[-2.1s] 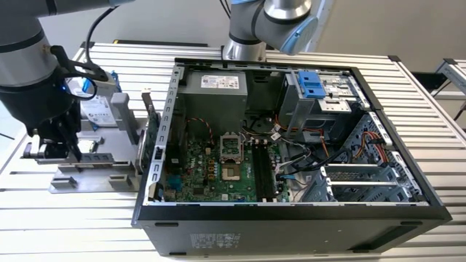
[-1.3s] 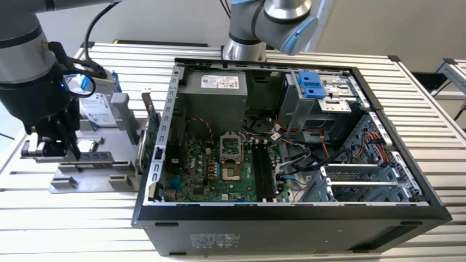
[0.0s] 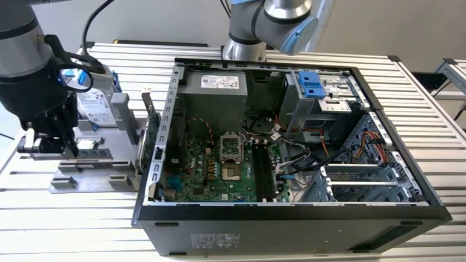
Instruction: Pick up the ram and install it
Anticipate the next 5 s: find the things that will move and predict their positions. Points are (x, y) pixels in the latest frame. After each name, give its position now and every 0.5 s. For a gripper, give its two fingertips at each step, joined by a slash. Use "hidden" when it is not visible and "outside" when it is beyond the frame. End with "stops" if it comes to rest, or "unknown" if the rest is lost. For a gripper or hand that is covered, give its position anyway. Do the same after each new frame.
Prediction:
ram stick: (71, 154) (71, 153) (70, 152) (69, 151) (68, 150) (67, 149) (66, 148) (65, 146) (64, 145) stops
gripper: (72, 155)/(72, 155) (71, 154)/(71, 154) (70, 153)/(70, 153) (69, 152)/(69, 152) (69, 151)/(69, 151) (68, 150)/(68, 150) (67, 148)/(67, 148) (66, 147)/(66, 147) (64, 145)/(64, 145) (63, 144)/(63, 144) (62, 142)/(62, 142)

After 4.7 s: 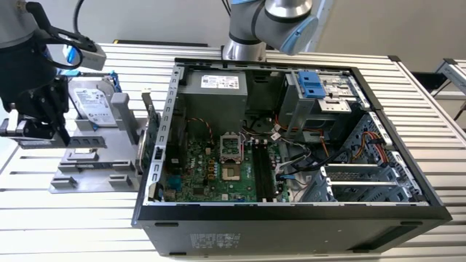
ram stick: (62, 143) (61, 142) (59, 140) (58, 139) (57, 137) (55, 136) (53, 134) (52, 132) (50, 131) (49, 129) (48, 127)
gripper: (63, 143)/(63, 143) (62, 142)/(62, 142) (60, 140)/(60, 140) (59, 139)/(59, 139) (58, 137)/(58, 137) (57, 136)/(57, 136) (56, 134)/(56, 134) (55, 133)/(55, 133) (54, 131)/(54, 131) (52, 130)/(52, 130) (51, 128)/(51, 128)

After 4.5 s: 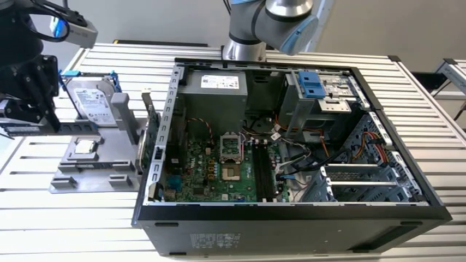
ram stick: (49, 129) (48, 127) (46, 125) (45, 123) (43, 121) (40, 118) (39, 115) (37, 112) (35, 108) stops
gripper: (52, 130)/(52, 130) (51, 128)/(51, 128) (49, 126)/(49, 126) (48, 124)/(48, 124) (46, 121)/(46, 121) (44, 119)/(44, 119) (42, 116)/(42, 116) (39, 112)/(39, 112) (37, 109)/(37, 109) stops

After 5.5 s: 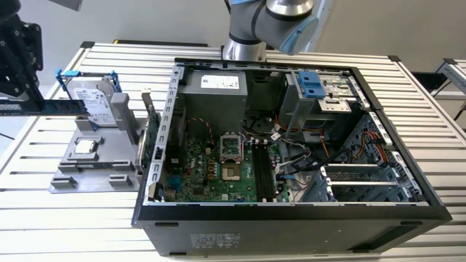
ram stick: (34, 107) (36, 107) (38, 107) (41, 107) (44, 106) (46, 106) (49, 106) (52, 106) (55, 106) (59, 105) (62, 105)
gripper: (36, 108)/(36, 108) (38, 108)/(38, 108) (40, 108)/(40, 108) (43, 108)/(43, 108) (45, 107)/(45, 107) (48, 107)/(48, 107) (51, 107)/(51, 107) (54, 106)/(54, 106) (57, 106)/(57, 106) (60, 106)/(60, 106) (64, 105)/(64, 105)

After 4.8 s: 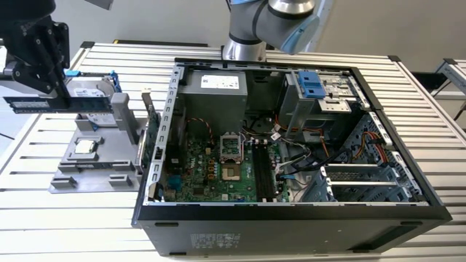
ram stick: (60, 105) (64, 105) (68, 104) (71, 104) (77, 104) (82, 104) (87, 103) (92, 103) (95, 103) (99, 103) (102, 102)
gripper: (62, 106)/(62, 106) (66, 105)/(66, 105) (69, 105)/(69, 105) (73, 105)/(73, 105) (79, 104)/(79, 104) (85, 104)/(85, 104) (90, 104)/(90, 104) (94, 104)/(94, 104) (98, 104)/(98, 104) (101, 104)/(101, 104) (104, 103)/(104, 103)

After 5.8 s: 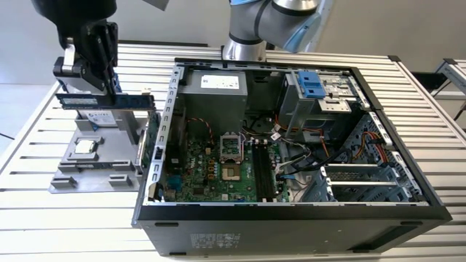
ram stick: (107, 102) (111, 102) (117, 103) (124, 103) (132, 104) (140, 105) (148, 105) (156, 106) (164, 107) (171, 108) (178, 108)
gripper: (109, 103)/(109, 103) (113, 102)/(113, 102) (120, 103)/(120, 103) (127, 104)/(127, 104) (136, 105)/(136, 105) (145, 106)/(145, 106) (153, 107)/(153, 107) (160, 107)/(160, 107) (168, 108)/(168, 108) (175, 108)/(175, 108) (182, 109)/(182, 109)

